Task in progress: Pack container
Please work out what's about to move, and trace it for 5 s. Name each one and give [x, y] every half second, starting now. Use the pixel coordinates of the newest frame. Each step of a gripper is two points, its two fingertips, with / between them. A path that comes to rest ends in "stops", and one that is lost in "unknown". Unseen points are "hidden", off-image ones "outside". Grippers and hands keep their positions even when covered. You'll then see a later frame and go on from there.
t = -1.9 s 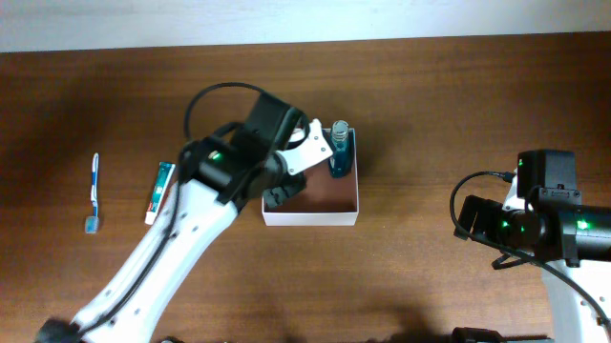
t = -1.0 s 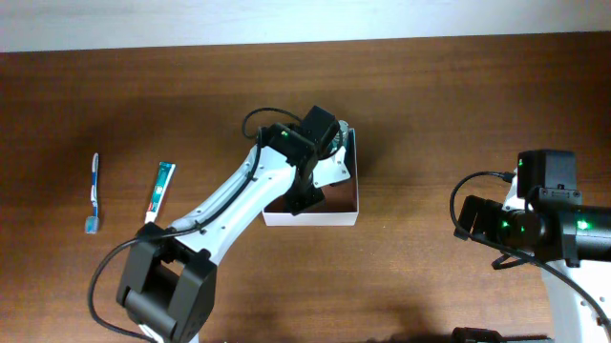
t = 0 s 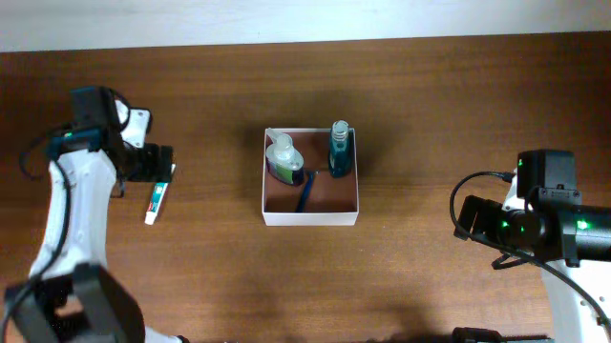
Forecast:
teal and white toothpaste tube: [159, 192] [159, 192] [166, 193] [175, 184] [186, 147] hidden [318, 201] stops
robot's left gripper: [124, 167]/[170, 168] [147, 191]/[187, 190] [165, 197]/[182, 196] [173, 196]/[175, 196] [212, 144]/[215, 145] [298, 178]/[300, 180] [300, 186]/[307, 199] [231, 132]/[263, 163] [62, 147]/[111, 143] [86, 202]/[121, 189] [86, 210]/[117, 194]

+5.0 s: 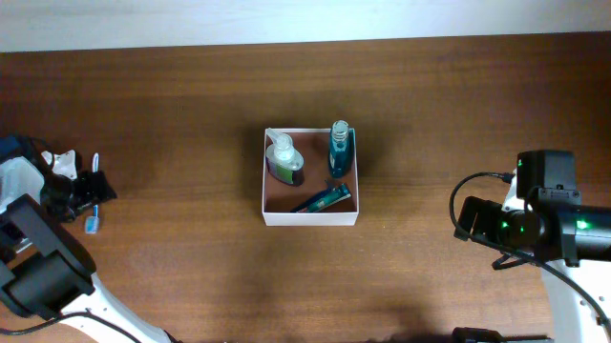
blue and white toothbrush: [94, 194] [94, 194] [94, 194] [97, 194] [98, 194] [137, 138] [232, 123] [319, 169] [312, 187] [308, 197] [308, 196]
robot's left gripper: [86, 210]/[117, 194] [85, 206]/[116, 192] [93, 197]/[112, 191] [100, 196]/[106, 194] [103, 196]/[104, 196] [116, 137]/[118, 137] [249, 131]/[252, 132] [316, 170]/[317, 172] [311, 187]/[312, 189] [294, 161]/[311, 185] [162, 115]/[215, 129]
robot's right gripper: [461, 223]/[515, 242] [462, 223]/[515, 242] [462, 223]/[515, 242] [462, 223]/[515, 242] [462, 223]/[515, 242] [462, 223]/[515, 242] [462, 223]/[515, 242] [462, 224]/[515, 242] [462, 224]/[515, 242] [461, 220]/[514, 239] [416, 157]/[467, 160]

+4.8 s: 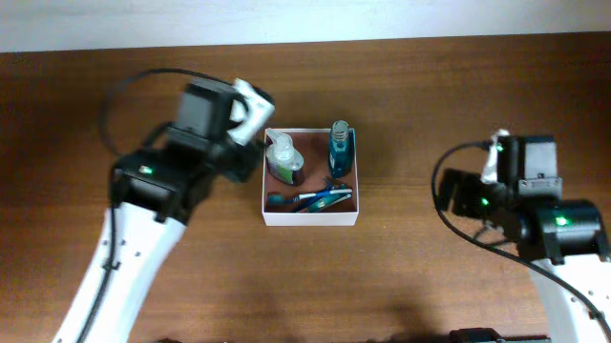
robot's left gripper: [217, 122]/[253, 144] [135, 123]/[188, 128] [129, 153]/[188, 162] [142, 228]/[200, 235] [144, 231]/[201, 238] [144, 231]/[201, 238] [144, 231]/[201, 238] [144, 231]/[201, 238] [144, 231]/[201, 238] [156, 239]/[210, 247] [170, 213]/[222, 222]
robot's right gripper: [439, 181]/[491, 191] [414, 145]/[465, 144] [443, 186]/[499, 190] [445, 234]/[498, 241] [444, 234]/[497, 241] [432, 226]/[483, 224] [415, 214]/[464, 205] stops

